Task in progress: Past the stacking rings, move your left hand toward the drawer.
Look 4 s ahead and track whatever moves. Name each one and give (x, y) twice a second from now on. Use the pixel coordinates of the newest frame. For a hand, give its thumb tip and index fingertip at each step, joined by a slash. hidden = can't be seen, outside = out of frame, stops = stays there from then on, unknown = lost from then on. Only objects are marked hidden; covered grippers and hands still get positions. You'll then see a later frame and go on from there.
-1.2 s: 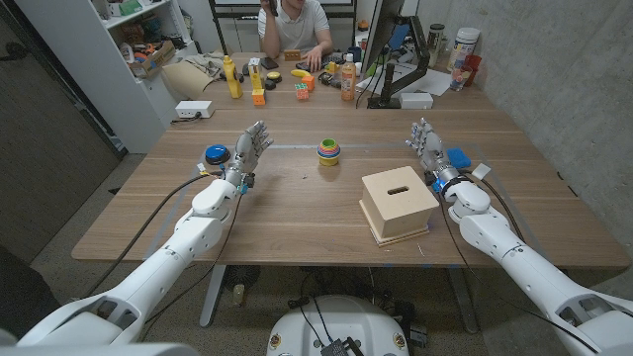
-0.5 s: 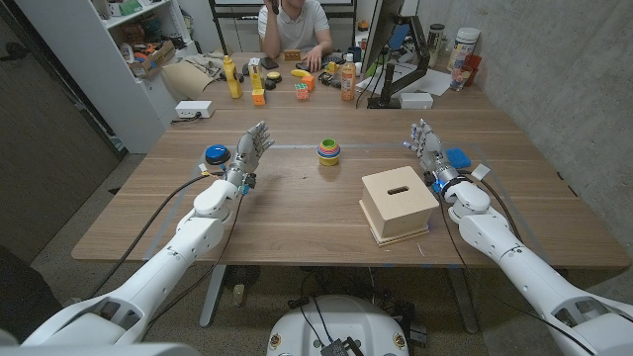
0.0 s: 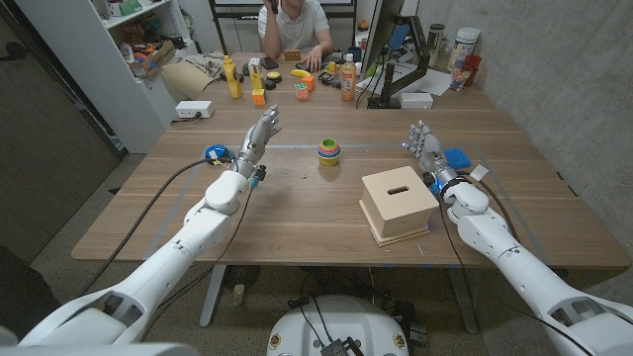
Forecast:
left robot hand: (282, 129)/(275, 106) (316, 112)/(321, 87) (363, 108)/(373, 78) (394, 131)/(403, 104) (406, 157)/(418, 129) (409, 177)/(421, 150) (409, 191)/(420, 165) (408, 197)/(419, 171) (408, 198)/(419, 172)

